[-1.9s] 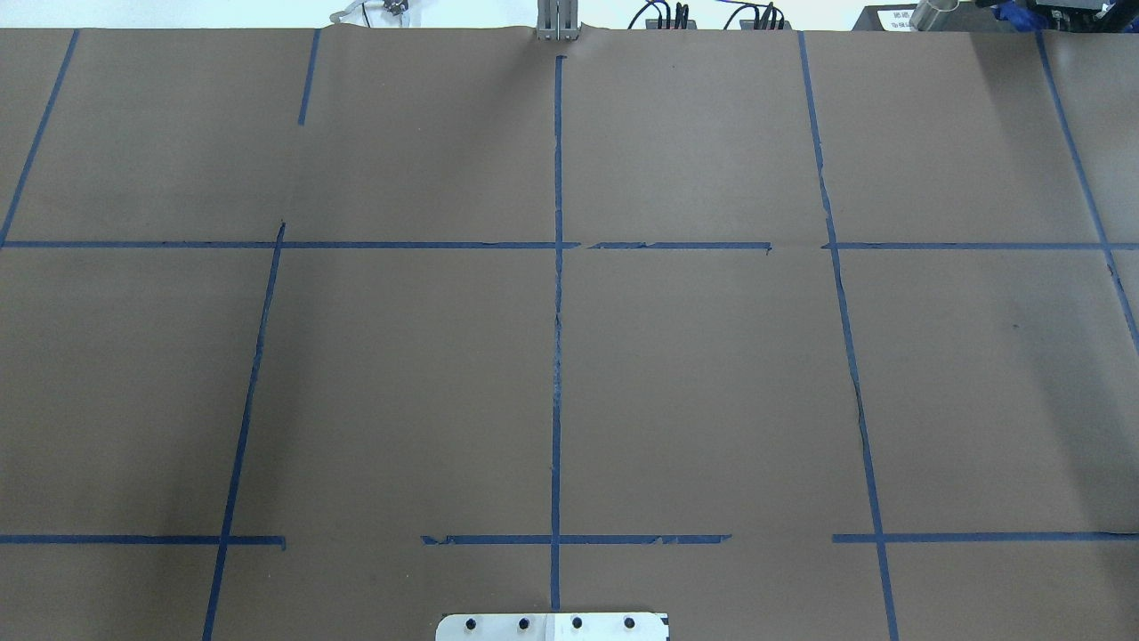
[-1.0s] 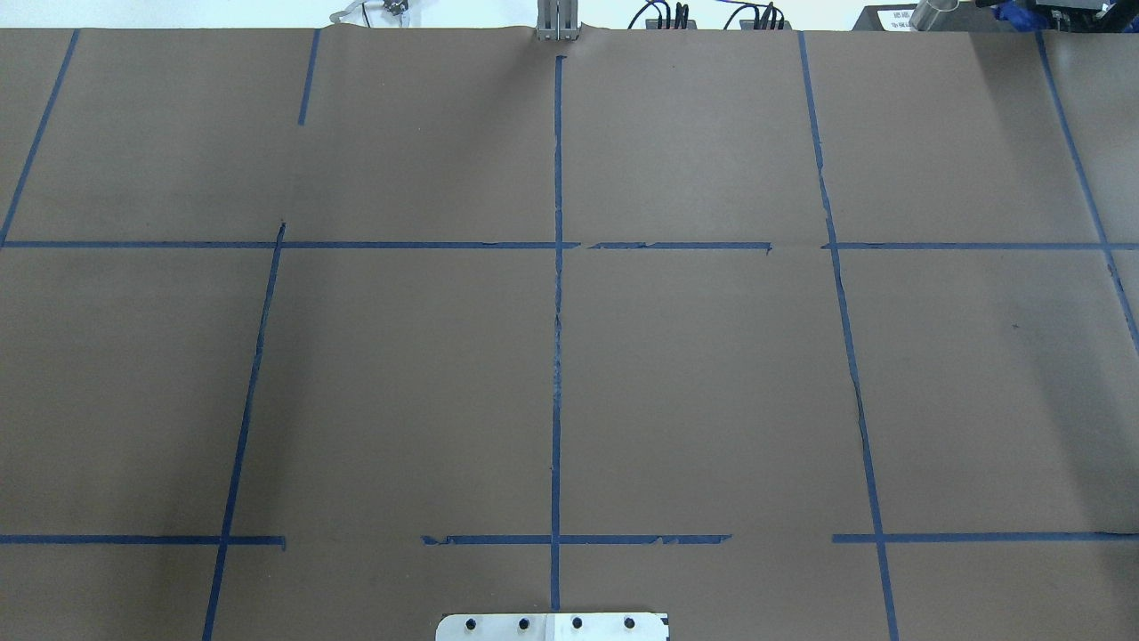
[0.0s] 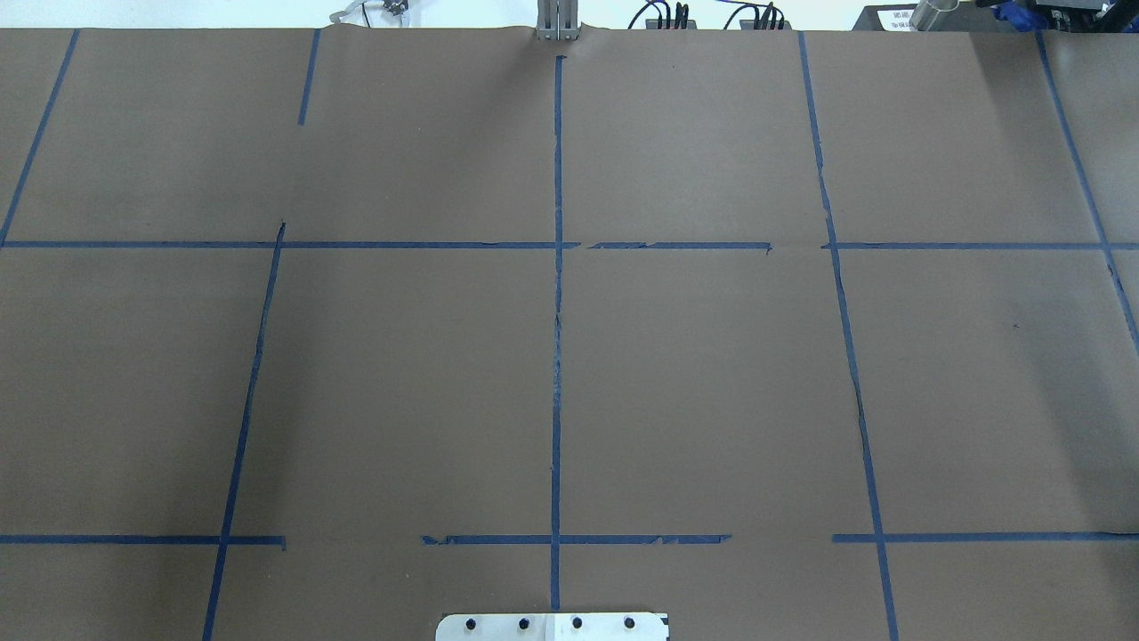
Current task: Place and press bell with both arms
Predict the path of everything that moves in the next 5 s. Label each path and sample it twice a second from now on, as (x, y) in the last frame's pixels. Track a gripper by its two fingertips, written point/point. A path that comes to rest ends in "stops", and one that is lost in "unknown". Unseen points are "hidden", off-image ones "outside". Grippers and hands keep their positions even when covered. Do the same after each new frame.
light blue bell: hidden hidden hidden hidden hidden hidden hidden hidden hidden (98, 449) (362, 353)
robot's left gripper: outside outside outside outside outside outside outside outside outside (183, 418)/(221, 408) (385, 341)/(432, 328)

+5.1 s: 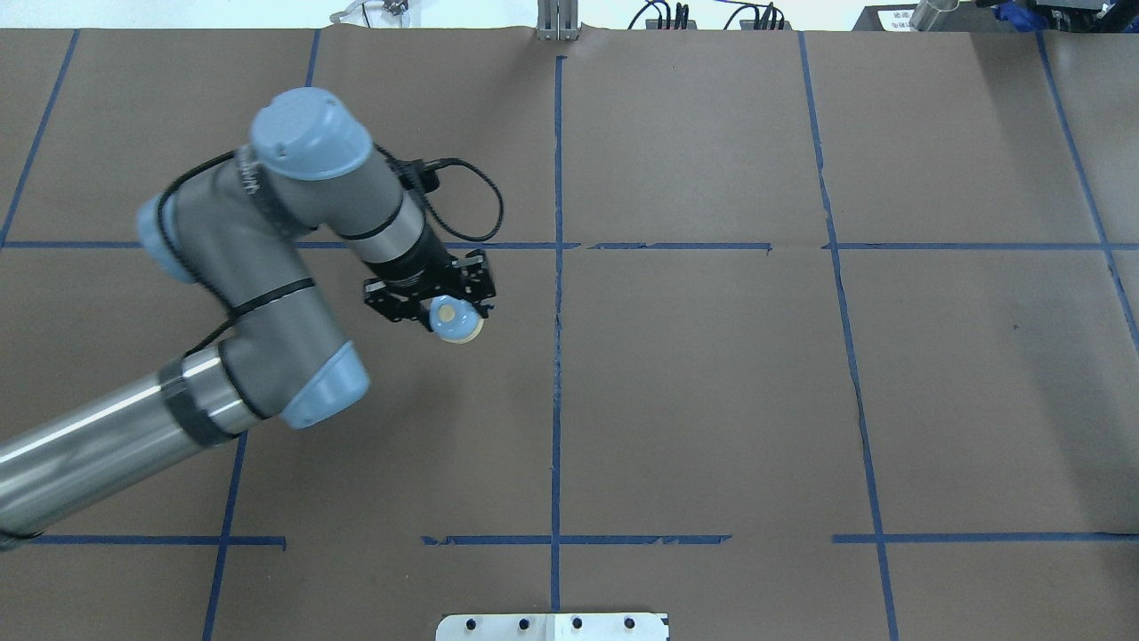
light blue bell: (457, 319) (547, 293) (556, 296) (562, 304) stops
robot's left gripper: (436, 324)/(483, 312) (533, 296)/(579, 286) (532, 301)/(576, 292) (539, 309)/(583, 298) (538, 316)/(588, 303) (532, 286)/(596, 266) (407, 252)/(476, 231) (207, 268)/(281, 264) (114, 295)/(192, 295) (92, 302)/(172, 302) (87, 303)/(167, 304)
robot's right gripper: outside outside outside outside outside outside outside (1021, 230)/(1086, 231) (758, 233)/(832, 247) (621, 295)/(643, 300) (570, 298)/(570, 298)

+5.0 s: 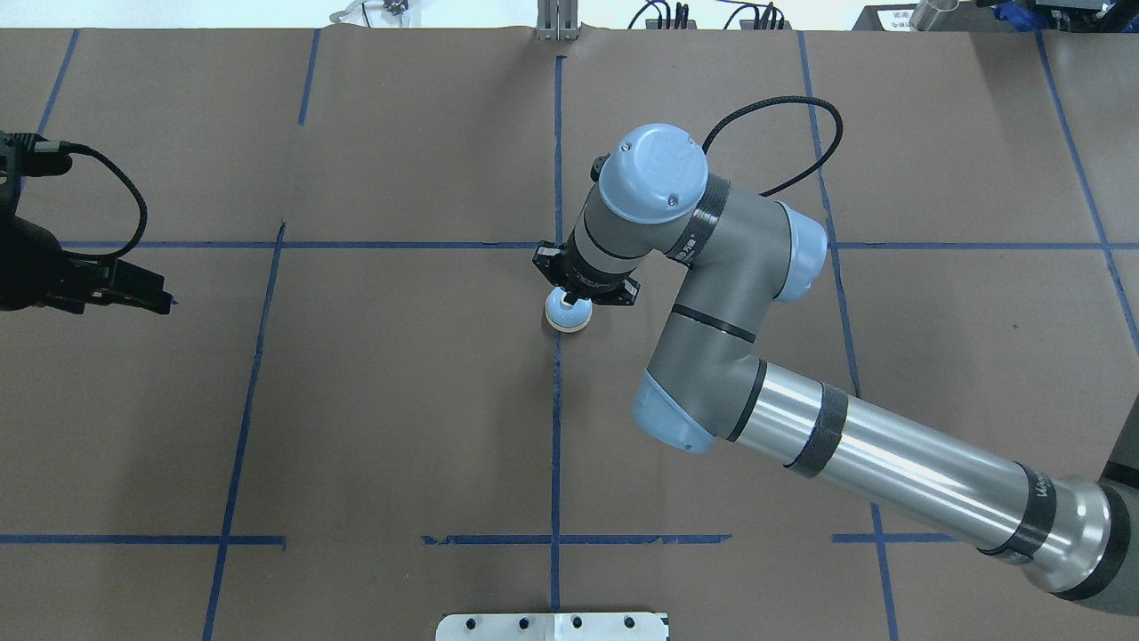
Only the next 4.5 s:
robot's left gripper: (87, 303)/(167, 304) (81, 307)/(162, 307) (81, 306)/(162, 307) (76, 309)/(157, 311) outside/(77, 314) outside outside outside outside outside
robot's right gripper: (570, 298)/(570, 298) (566, 303)/(566, 303) (561, 303)/(561, 303) (603, 270)/(603, 270) (815, 227)/(835, 236) (1074, 245)/outside outside outside outside outside

